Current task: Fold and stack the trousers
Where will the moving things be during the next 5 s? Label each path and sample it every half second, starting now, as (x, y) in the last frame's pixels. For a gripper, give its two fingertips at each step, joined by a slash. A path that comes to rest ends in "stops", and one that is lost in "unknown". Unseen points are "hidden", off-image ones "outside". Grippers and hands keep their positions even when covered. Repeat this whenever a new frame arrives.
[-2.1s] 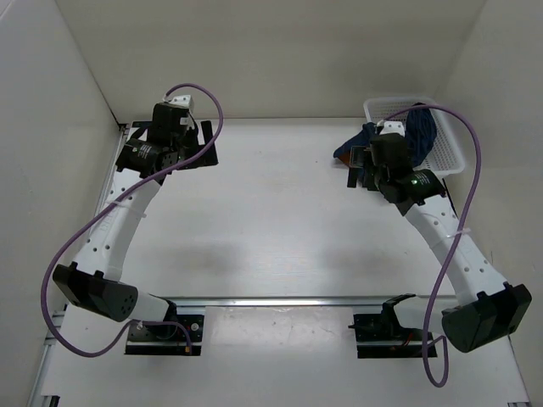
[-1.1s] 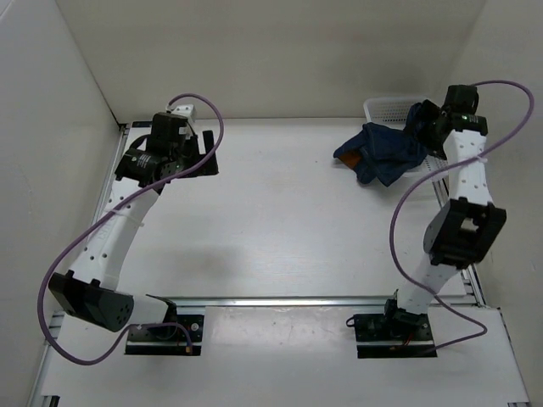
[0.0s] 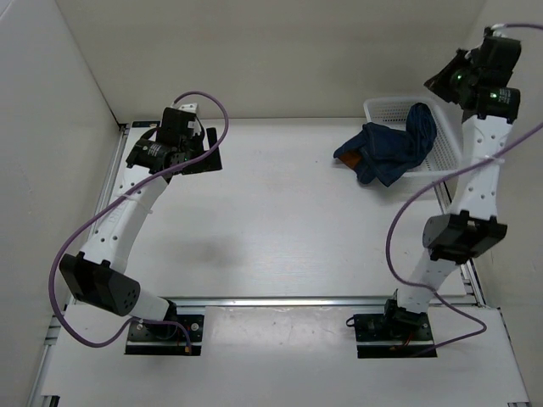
dark blue denim trousers: (388, 148) (388, 148) (388, 148) (388, 148) (388, 148) (379, 142) (354, 139) (304, 191) (286, 208) (284, 206) (290, 180)
robot's left gripper: (189, 168)/(218, 164) (188, 170)/(217, 165) (178, 169)/(208, 164) (180, 171)/(209, 165) (181, 172)/(211, 167) (183, 171)/(212, 165) (124, 171)/(150, 151) (155, 185)/(181, 170) (227, 244)/(254, 241) (248, 261)/(251, 261) (212, 153)/(212, 153)
robot's right gripper: (427, 83)/(427, 83) (394, 123)/(415, 137) (393, 131)/(403, 141) (392, 133)/(408, 150) (397, 148)/(397, 148) (420, 87)/(420, 87) (269, 115)/(270, 115) (357, 146)/(385, 155) (343, 175)/(367, 185) (329, 158)/(342, 165) (330, 110)/(330, 110)

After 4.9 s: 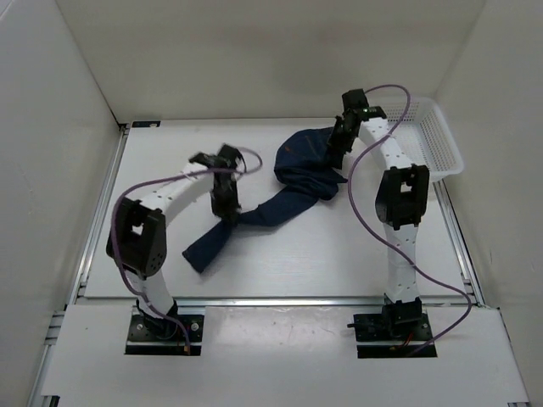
dark blue denim trousers: (284, 191) (304, 154) (300, 226) (300, 226) (302, 226) (301, 225) (300, 210) (310, 165) (304, 204) (300, 222) (300, 222)
robot's left gripper: (233, 221)/(233, 221) (143, 117)/(143, 117) (154, 174)/(160, 168) (163, 219)/(183, 202) (180, 218)/(180, 218) (178, 213)/(178, 213) (165, 194)/(165, 194) (145, 113)/(145, 113) (145, 207)/(163, 185) (169, 186)/(169, 186) (242, 172)/(263, 166)
robot's right gripper: (328, 151)/(328, 151) (372, 92)/(372, 92) (384, 222)/(398, 231) (365, 220)/(390, 237) (362, 212)/(377, 228) (360, 202)/(369, 219) (366, 201)/(366, 201) (400, 109)/(400, 109) (419, 230)/(435, 255) (391, 218)/(391, 218) (366, 216)/(382, 227)

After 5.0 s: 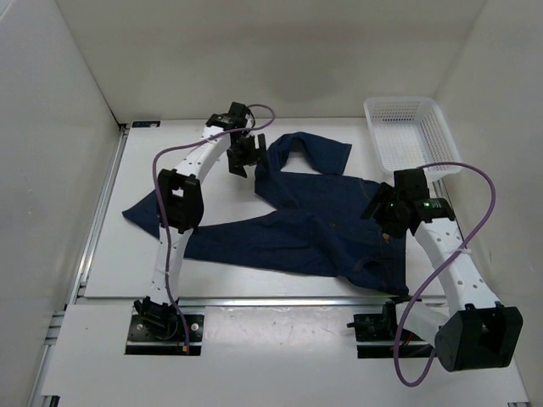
dark blue denim trousers: (300, 222) (300, 223) (292, 229) (290, 230) (290, 230) (283, 227) (279, 229) (274, 230) (271, 230) (271, 230) (283, 238)
robot's left gripper: (247, 176)/(268, 170) (261, 185)/(261, 185) (220, 205)/(246, 202) (226, 161)/(252, 158) (235, 182)/(255, 180) (206, 157)/(206, 157) (214, 130)/(228, 125) (173, 165)/(176, 163) (153, 201)/(173, 190) (173, 199)/(173, 199) (167, 174)/(167, 174)
robot's right gripper: (363, 216)/(382, 228) (347, 214)/(358, 220) (337, 235)/(338, 236) (359, 247)/(361, 248) (365, 249)/(367, 250) (365, 240)/(368, 241) (366, 239)/(369, 240) (363, 236)/(372, 239) (337, 203)/(355, 210) (352, 215)/(352, 215) (388, 231)/(388, 231)

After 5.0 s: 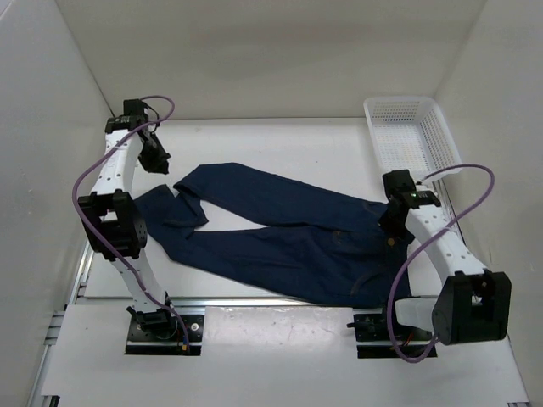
dark blue denim trousers: (284, 238) (291, 238) (292, 238) (291, 237) (287, 232) (287, 235) (286, 235) (285, 232) (282, 228) stops
robot's left gripper: (167, 172)/(167, 172) (181, 184)/(195, 179) (172, 200)/(194, 192) (177, 164)/(177, 164) (133, 158)/(161, 148) (146, 171)/(170, 160) (161, 192)/(173, 185) (159, 163)/(159, 163) (156, 143)/(181, 134) (159, 178)/(178, 170) (171, 181)/(171, 181)
robot's right gripper: (391, 233)/(391, 233) (389, 215)/(408, 230) (379, 209)/(398, 221) (373, 211)/(392, 222) (370, 212)/(389, 223) stops

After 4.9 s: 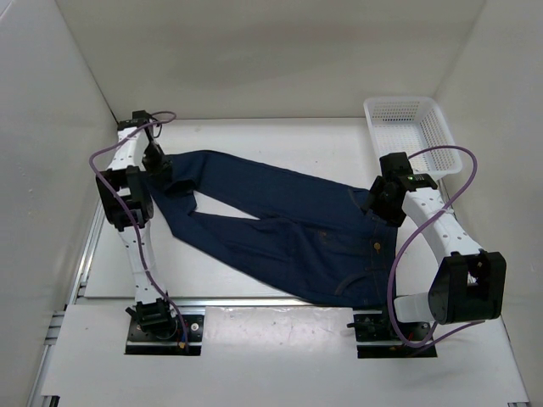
robot's left gripper: (166, 183)/(171, 180) (174, 144)/(174, 144) (180, 141)/(206, 138) (196, 150)/(207, 147) (214, 171)/(229, 166) (220, 167)/(220, 167) (217, 175)/(235, 167) (229, 173)/(244, 164) (231, 177)/(247, 167) (222, 175)/(240, 161) (215, 161)/(225, 151)

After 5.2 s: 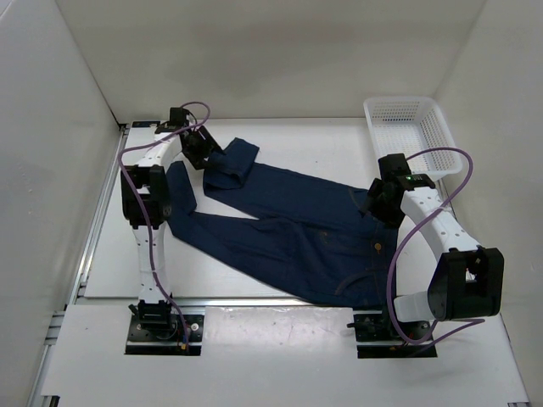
dark blue denim trousers: (287, 228) (287, 228) (287, 228) (287, 228) (283, 226) (280, 225) stops
robot's left gripper: (212, 166)/(224, 154) (208, 166)/(220, 155) (214, 164)/(221, 158) (219, 160)/(219, 160) (189, 136)/(189, 136) (140, 132)/(145, 125) (172, 156)/(177, 152) (172, 160)/(177, 156) (147, 159)/(159, 148) (154, 148)/(167, 139) (155, 197)/(170, 189)
robot's right gripper: (365, 216)/(384, 225) (365, 216)/(384, 226) (365, 219)/(384, 228) (364, 219)/(384, 229) (364, 220)/(383, 229) (364, 221)/(383, 230) (364, 222)/(374, 226) (362, 221)/(371, 226) (364, 221)/(374, 225) (343, 218)/(352, 222) (352, 234)/(360, 240)

